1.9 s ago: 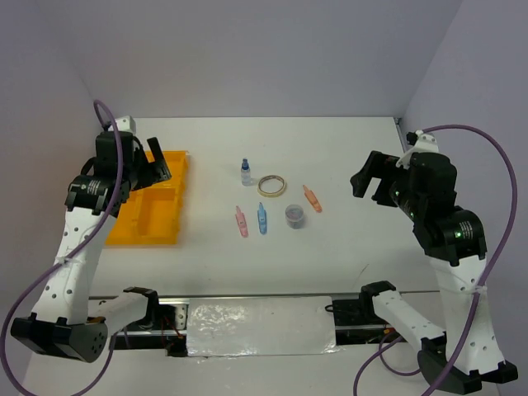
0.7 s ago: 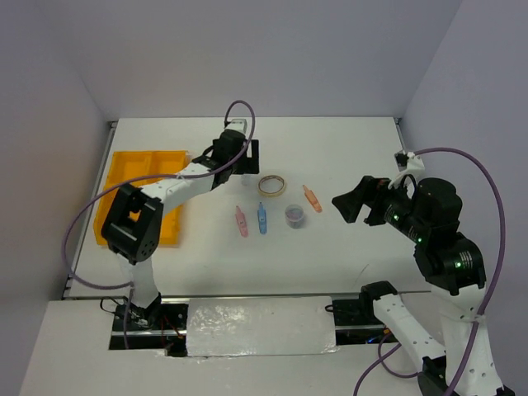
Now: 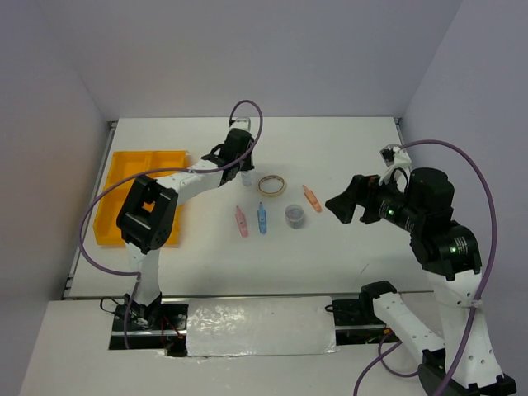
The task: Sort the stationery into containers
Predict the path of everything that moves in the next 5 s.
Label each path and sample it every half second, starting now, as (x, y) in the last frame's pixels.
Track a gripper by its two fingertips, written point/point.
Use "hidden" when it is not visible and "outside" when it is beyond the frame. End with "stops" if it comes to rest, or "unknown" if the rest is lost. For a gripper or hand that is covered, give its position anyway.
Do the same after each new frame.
clear spray bottle with blue cap: (246, 172) (247, 175) (256, 160) (270, 193) (267, 194) (255, 185) (209, 167) (185, 152) (171, 151) (168, 154) (165, 162)
robot's left gripper: (243, 160)/(249, 160) (245, 161)/(251, 161) (261, 137)/(266, 140) (277, 173)/(278, 176) (278, 172)/(278, 174) (255, 135)/(272, 139) (120, 152)/(152, 135) (119, 189)/(151, 174) (115, 192)/(148, 178) (114, 195)/(147, 181) (121, 196)/(153, 184)
robot's right gripper: (327, 201)/(352, 197) (330, 202)/(355, 200) (314, 195)/(336, 190) (281, 194)/(294, 180) (260, 200)/(261, 192) (252, 191)/(254, 188) (199, 171)/(206, 173) (180, 160)/(187, 163) (164, 155)/(171, 158) (162, 156)/(169, 158) (163, 159)/(174, 161)

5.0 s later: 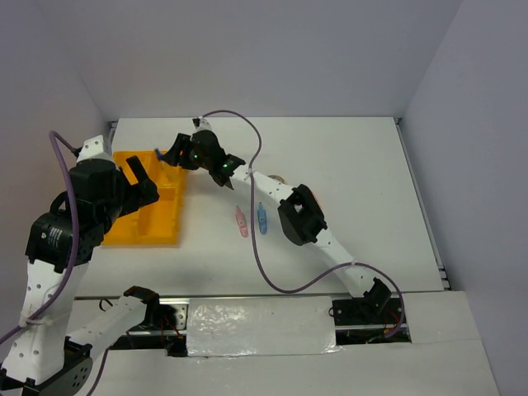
beige tape ring: (271, 186) (271, 186) (271, 186) (271, 186) (271, 186) (271, 184) (254, 170) (185, 142) (122, 157) (130, 176) hidden
robot's left gripper: (121, 196)/(153, 184) (120, 196)/(152, 184) (164, 184)/(193, 174) (230, 169)/(250, 168) (254, 183)/(268, 183) (256, 189)/(259, 190) (253, 172)/(253, 172) (164, 155)/(165, 154) (111, 168)/(112, 167) (104, 173)/(120, 159) (156, 143)/(181, 133)
robot's right gripper: (162, 160)/(175, 161) (169, 158)/(186, 160) (267, 112)/(285, 119) (330, 186)/(350, 189) (349, 209)/(368, 213) (345, 208)/(364, 212) (343, 208)/(362, 212) (334, 207)/(353, 210) (319, 203)/(339, 203) (310, 201)/(330, 201) (312, 195)/(336, 198)

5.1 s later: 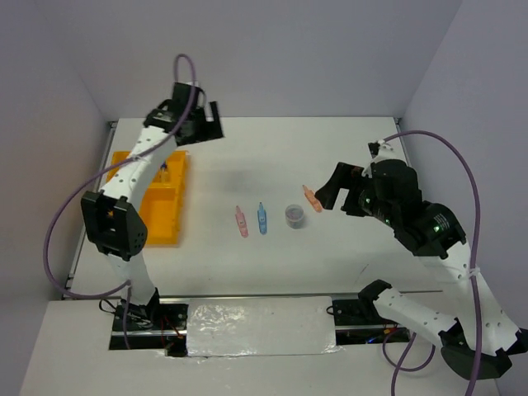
small clear round jar: (295, 216) (295, 216) (295, 216) (294, 216) (279, 205) (178, 161) (113, 191) (117, 204) (121, 213) stops
robot's left gripper: (192, 140)/(218, 135) (291, 197)/(315, 207) (285, 201)/(307, 214) (286, 208)/(302, 218) (281, 202)/(297, 211) (158, 158)/(177, 153) (93, 201)/(109, 188) (103, 205)/(119, 192) (101, 202)/(122, 184) (113, 171)/(138, 153) (135, 181)/(162, 168)
robot's right gripper: (318, 193)/(346, 198) (353, 191)/(384, 200) (354, 197)/(385, 206) (351, 198)/(382, 206) (349, 196)/(380, 204) (337, 193)/(367, 199) (318, 190)/(347, 191) (309, 189)/(337, 189) (298, 197)/(325, 197) (279, 220)/(301, 218) (261, 222)/(280, 218)

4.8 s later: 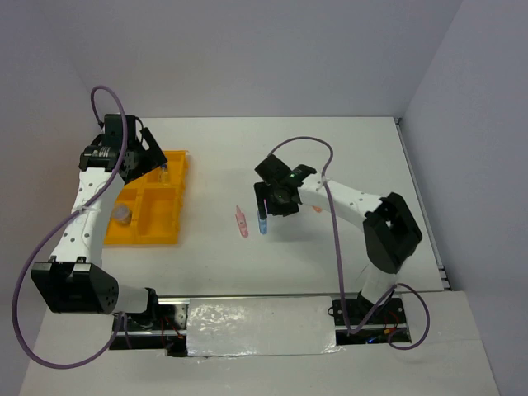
blue highlighter: (262, 219) (264, 217) (268, 217) (269, 199) (269, 177) (270, 178) (270, 179) (268, 179) (263, 171) (265, 168) (270, 169)
robot's left gripper: (134, 176)/(160, 161) (137, 184)/(164, 171) (143, 183)/(169, 171) (227, 176)/(245, 164) (267, 167)/(281, 160) (276, 170)/(279, 169) (270, 167)/(273, 166) (270, 172)/(273, 170) (262, 154)/(265, 153) (269, 153)/(271, 151) (273, 158)/(275, 156)
robot's right gripper: (264, 218)/(284, 215) (259, 224)/(274, 220) (266, 224)/(272, 222) (264, 196)/(271, 194) (268, 182)/(275, 180) (270, 185)/(277, 183) (267, 186)/(273, 183) (267, 189)/(274, 186) (272, 188)/(288, 185) (267, 179)/(283, 178) (263, 175)/(280, 167)

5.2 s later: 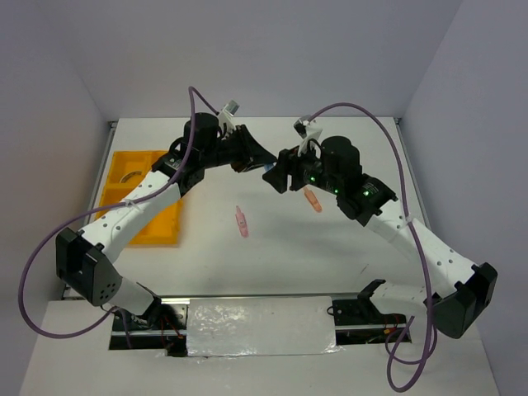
robot's left gripper: (273, 160)/(276, 158) (273, 159)/(276, 157) (266, 160)/(280, 150) (268, 156)/(272, 153) (268, 155)/(270, 154) (265, 153)/(266, 152) (265, 154)/(266, 153) (265, 151)/(266, 150) (264, 148)/(266, 146) (255, 155)/(269, 144) (261, 183)/(271, 161)
robot's right gripper: (263, 176)/(278, 168) (267, 173)/(273, 170) (266, 176)/(271, 172) (269, 177)/(275, 174) (262, 182)/(280, 172) (272, 178)/(287, 174) (266, 178)/(275, 180) (264, 173)/(269, 175) (262, 171)/(265, 172) (273, 169)/(277, 170) (276, 175)/(280, 176)

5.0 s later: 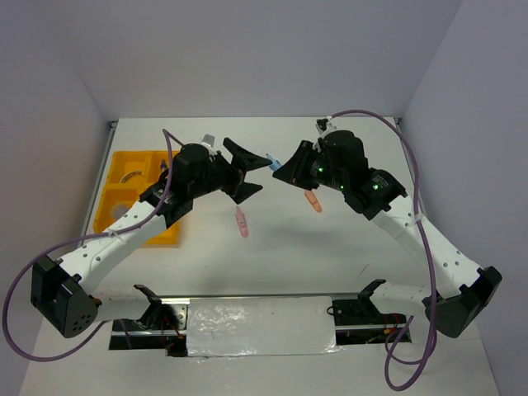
blue highlighter: (277, 168) (273, 163) (269, 162) (268, 160) (266, 155) (265, 152) (268, 143) (268, 143) (267, 142) (264, 138) (263, 134)
robot's left gripper: (262, 185)/(270, 162) (272, 176)/(273, 148) (272, 170)/(273, 146) (273, 166)/(274, 145) (273, 156)/(274, 147) (272, 153)/(273, 146) (277, 140)/(280, 134) (275, 136)/(278, 133) (276, 134)/(277, 132) (273, 130)/(274, 128) (272, 130)/(273, 128)
robot's right gripper: (276, 174)/(280, 175) (270, 168)/(273, 169) (265, 167)/(269, 168) (266, 167)/(269, 168) (267, 168)/(271, 169) (267, 168)/(270, 169) (268, 165)/(271, 166) (268, 165)/(270, 166) (268, 165)/(271, 165) (265, 160)/(267, 160) (261, 147)/(264, 147)

